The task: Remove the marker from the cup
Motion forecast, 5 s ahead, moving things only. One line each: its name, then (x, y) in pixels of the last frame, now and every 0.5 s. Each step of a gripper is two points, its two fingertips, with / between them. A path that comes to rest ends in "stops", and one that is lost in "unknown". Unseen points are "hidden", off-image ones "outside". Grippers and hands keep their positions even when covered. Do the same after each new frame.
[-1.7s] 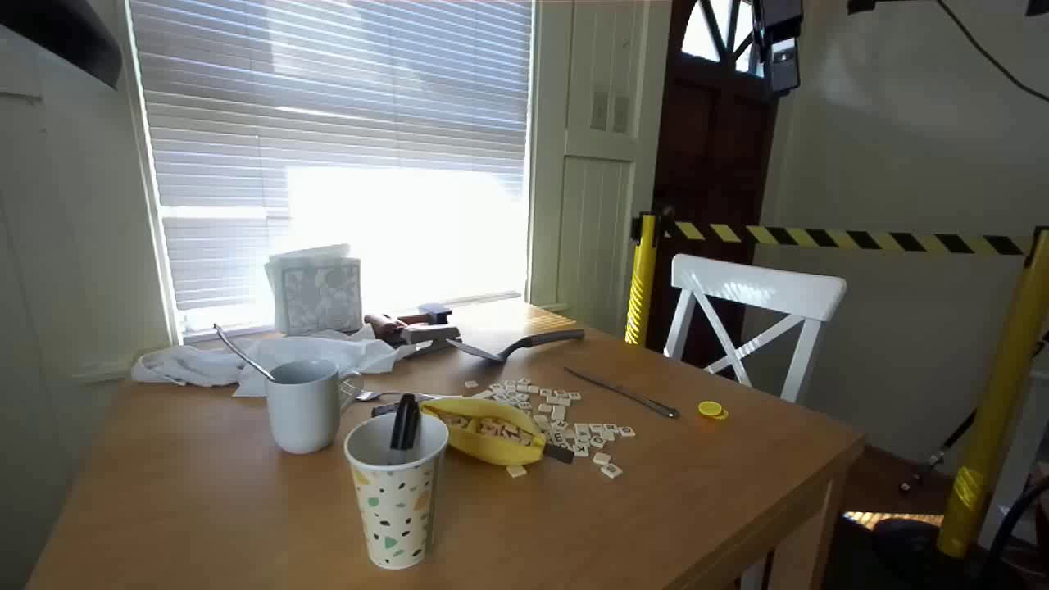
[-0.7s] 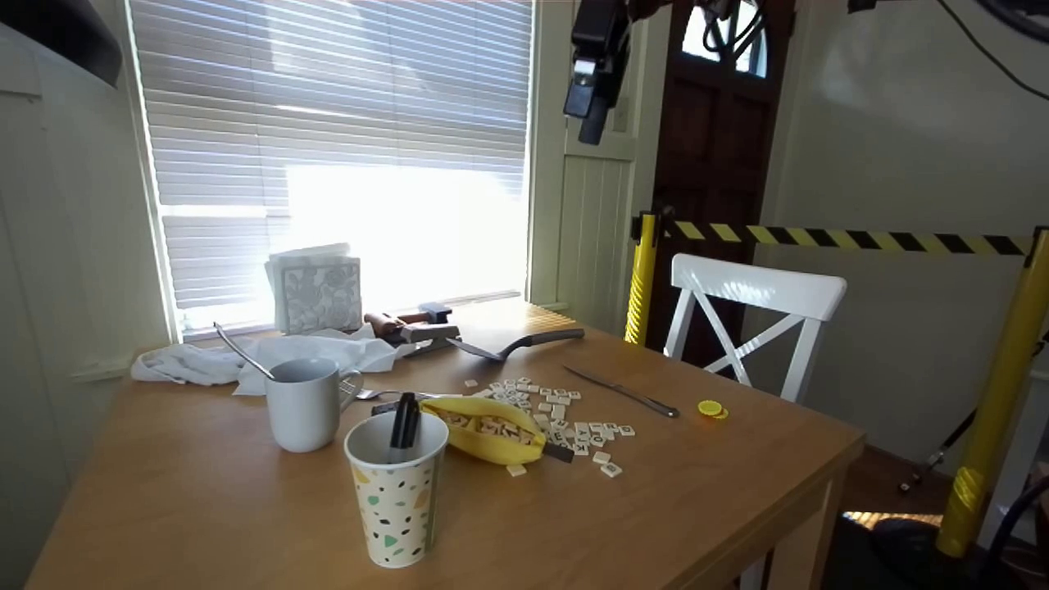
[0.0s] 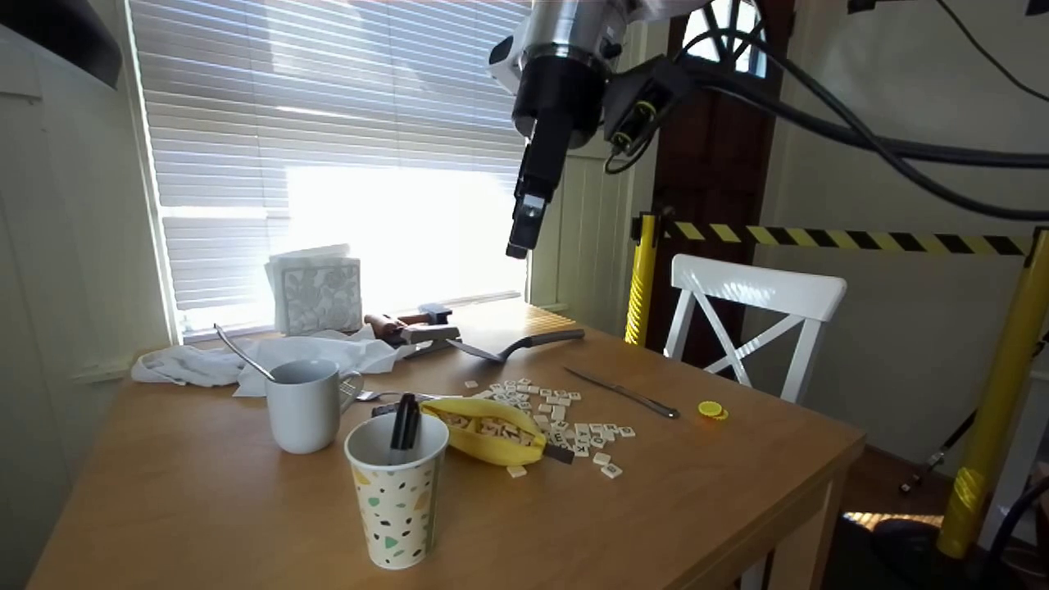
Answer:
gripper: (516, 255)/(521, 244) (503, 262)/(509, 251) (472, 280)/(491, 283) (418, 303)/(456, 319) (397, 330)/(461, 346) (396, 356)/(468, 361) (393, 365)/(459, 369) (395, 382)/(454, 386) (391, 394)/(439, 398) (393, 399)/(433, 403) (408, 410)/(424, 411)

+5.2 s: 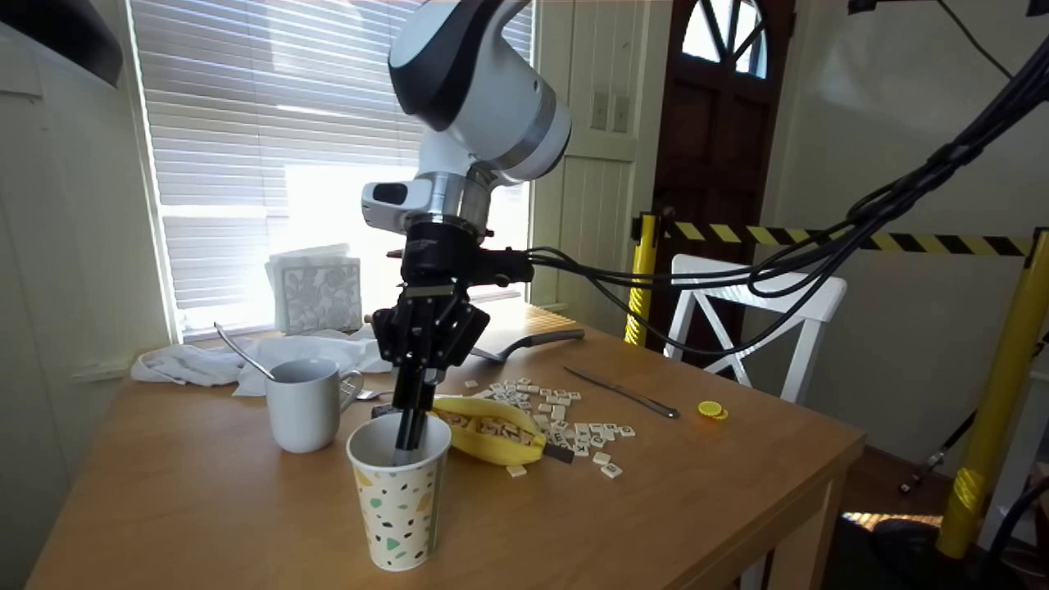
gray marker with black cap: (402, 469) (403, 391) (404, 313) (434, 289) (456, 300) (471, 310) (463, 321) (466, 340) (470, 360) (475, 370) (480, 368)
gripper: (406, 407)/(421, 409) (390, 358)/(406, 360) (404, 256)/(416, 256) (461, 254)/(467, 256) (473, 264)/(476, 267) (484, 280)/(484, 285) (473, 298)/(471, 303) (486, 329)/(483, 332) (489, 348)/(487, 352) (511, 370)/(510, 375) (512, 362)/(510, 374)

